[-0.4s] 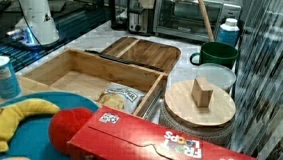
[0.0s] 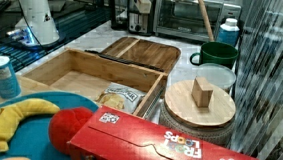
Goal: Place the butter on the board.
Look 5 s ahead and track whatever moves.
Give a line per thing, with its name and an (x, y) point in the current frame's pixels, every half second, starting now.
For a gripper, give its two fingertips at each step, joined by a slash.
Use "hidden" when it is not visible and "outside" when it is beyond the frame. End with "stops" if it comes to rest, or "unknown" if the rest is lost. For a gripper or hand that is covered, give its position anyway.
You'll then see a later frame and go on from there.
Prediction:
pale butter stick: (143, 5) (133, 11) (124, 16) (120, 21) (126, 24) (132, 27) (130, 34) (126, 41) stops
black robot gripper: (136, 3)/(145, 0) (128, 8)/(137, 7) (120, 12)/(129, 13) (117, 17)/(126, 18) (123, 20)/(132, 21) (129, 23)/(138, 24) (126, 31)/(136, 32) (122, 37)/(133, 38) (120, 37)/(134, 38) (118, 35)/(137, 37) (118, 34)/(138, 37)

